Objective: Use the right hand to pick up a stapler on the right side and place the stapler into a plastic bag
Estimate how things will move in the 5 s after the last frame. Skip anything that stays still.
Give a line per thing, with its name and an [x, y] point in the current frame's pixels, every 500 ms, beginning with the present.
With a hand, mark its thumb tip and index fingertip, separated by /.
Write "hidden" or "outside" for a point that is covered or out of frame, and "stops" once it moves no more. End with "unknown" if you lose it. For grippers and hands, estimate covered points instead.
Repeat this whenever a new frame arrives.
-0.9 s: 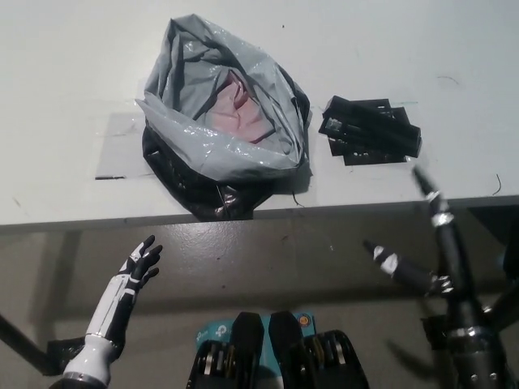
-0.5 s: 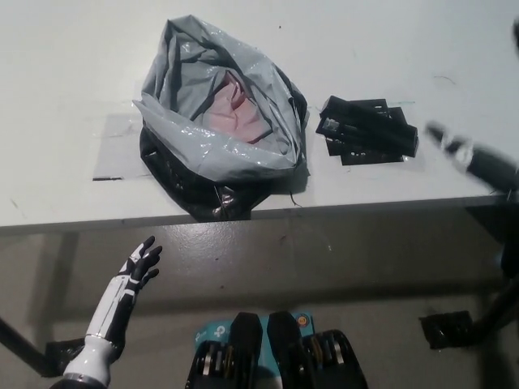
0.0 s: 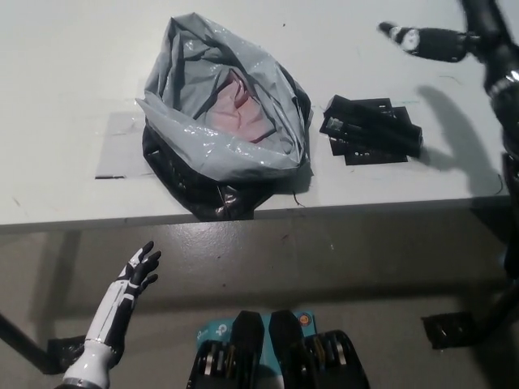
black stapler: [371, 128] [371, 128] [371, 128] [370, 126] [371, 116] [371, 82] [308, 16] [213, 25] [211, 75] [233, 117] [241, 131]
right: [379, 27]/[444, 0] [357, 109]/[374, 55] [350, 162]/[342, 95] [362, 156]/[364, 105] [368, 131]/[380, 102] [372, 96]/[386, 79] [305, 17]/[324, 14] [210, 32]/[224, 10] [212, 84]/[222, 54] [227, 114]/[235, 58] [236, 60]/[268, 23]

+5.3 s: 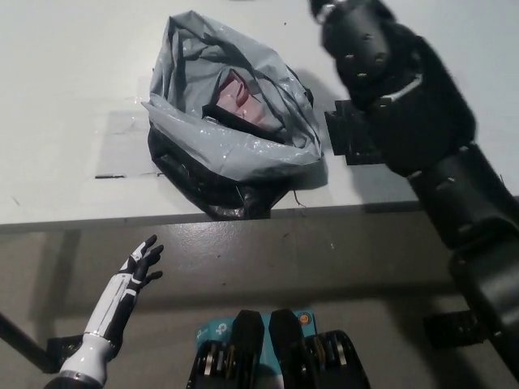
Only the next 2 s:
left: [159, 257]/[156, 236] [160, 253]/[157, 231] [164, 238]/[161, 217] [173, 223]/[171, 202] [173, 262]/[170, 241]
right: [243, 0]/[300, 0] [314, 76]/[384, 22] [353, 233]/[404, 123] [341, 261]/[375, 185] [344, 309]/[368, 237]

